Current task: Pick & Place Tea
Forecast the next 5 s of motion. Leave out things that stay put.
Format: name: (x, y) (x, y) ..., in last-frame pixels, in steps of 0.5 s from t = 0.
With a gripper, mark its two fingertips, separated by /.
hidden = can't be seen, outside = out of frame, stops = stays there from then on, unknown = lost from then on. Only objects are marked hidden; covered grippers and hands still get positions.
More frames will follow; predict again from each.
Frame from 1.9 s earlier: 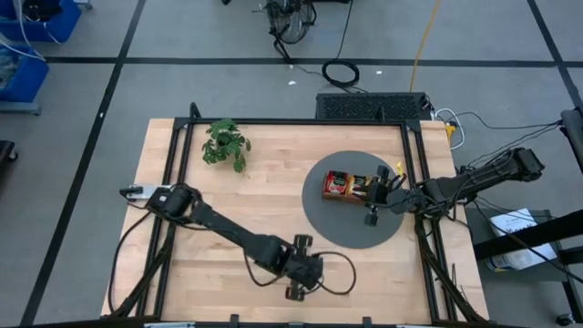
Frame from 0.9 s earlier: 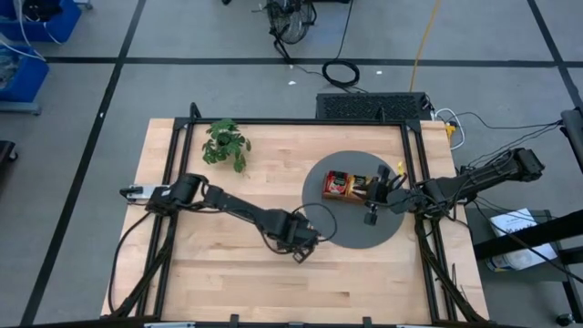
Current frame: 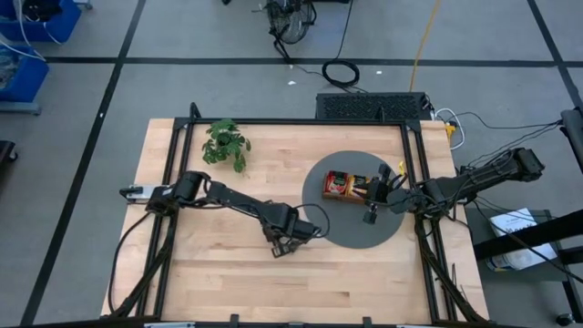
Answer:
robot's left gripper: (270, 232)/(270, 233) (288, 259)/(288, 259) (289, 237)/(289, 237) (277, 237)/(277, 237) (295, 255)/(295, 256) (277, 252)/(276, 263) (280, 237)/(271, 256) (279, 240)/(271, 260) (285, 248)/(275, 268) (289, 247)/(279, 266) (285, 250)/(280, 262)

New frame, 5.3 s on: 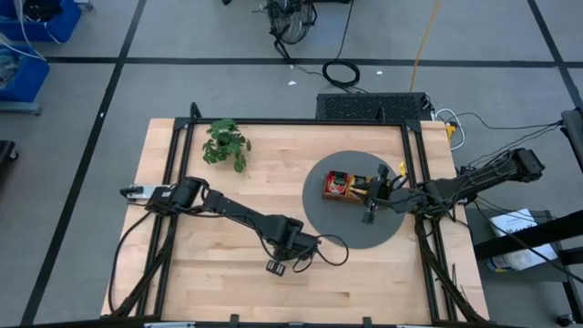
orange tea bag: hidden hidden hidden hidden hidden hidden (330, 198) (359, 189) (359, 185) stops
robot's left gripper: (283, 255)/(283, 256) (311, 207)/(311, 208) (327, 211)/(327, 212) (327, 204)/(327, 204) (329, 206)/(329, 206) (328, 207)/(328, 209) (305, 207)/(309, 226) (291, 196)/(297, 217) (278, 190)/(285, 211) stops
robot's right gripper: (349, 188)/(350, 186) (346, 191)/(347, 188) (333, 208)/(334, 199) (326, 216)/(327, 203) (323, 213)/(324, 204) (324, 208)/(324, 208) (333, 196)/(333, 196) (377, 195)/(377, 195) (389, 197)/(389, 197) (386, 200)/(386, 200) (388, 200)/(390, 196)

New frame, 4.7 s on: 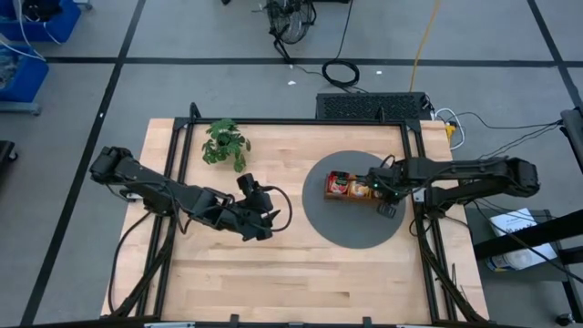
robot's left gripper: (275, 189)/(282, 209) (275, 189)/(282, 209) (274, 189)/(281, 209) (274, 187)/(281, 207) (261, 187)/(266, 208) (235, 180)/(239, 198) (230, 180)/(234, 198) stops
robot's right gripper: (389, 197)/(389, 197) (389, 199)/(393, 192) (379, 205)/(379, 204) (380, 194)/(380, 194) (374, 190)/(374, 190) (369, 176)/(369, 176) (365, 190)/(365, 189) (366, 195)/(366, 195) (363, 198)/(363, 197) (363, 197)/(363, 197) (368, 208)/(368, 208)

